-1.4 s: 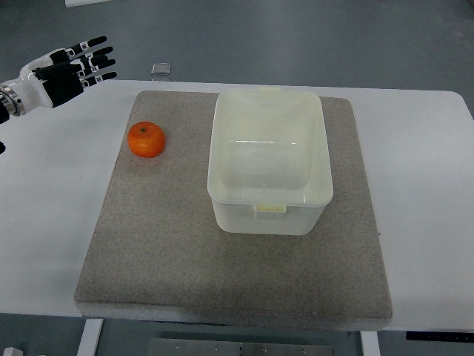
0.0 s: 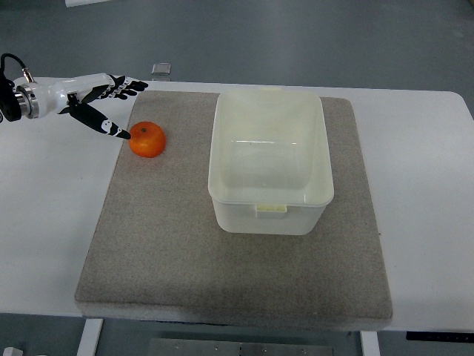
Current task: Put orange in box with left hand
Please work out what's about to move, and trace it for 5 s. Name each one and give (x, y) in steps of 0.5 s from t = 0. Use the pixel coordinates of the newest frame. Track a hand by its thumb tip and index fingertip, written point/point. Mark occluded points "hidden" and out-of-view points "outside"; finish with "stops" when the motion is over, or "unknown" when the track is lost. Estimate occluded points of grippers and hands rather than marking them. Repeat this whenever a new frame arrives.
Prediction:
orange: (147, 139) (147, 139) (145, 141) (157, 136) (188, 120) (219, 104) (237, 115) (254, 130) (235, 193) (233, 205) (233, 205)
left robot hand: (130, 137)/(147, 85) (131, 154)/(156, 104) (134, 163)/(161, 121) (149, 156)/(175, 123) (177, 143)/(210, 107) (206, 129)/(244, 91) (224, 139)/(263, 104) (239, 152)/(279, 120) (232, 144)/(288, 87) (195, 70)/(196, 2) (153, 57)/(154, 16)

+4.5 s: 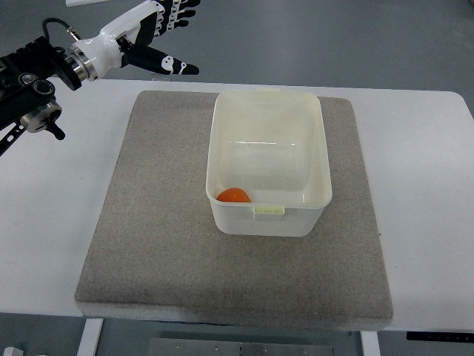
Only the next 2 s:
left robot hand: (198, 71)/(199, 1) (155, 58)/(156, 16) (121, 47)/(122, 28) (121, 56)/(121, 37) (121, 56)/(121, 38)

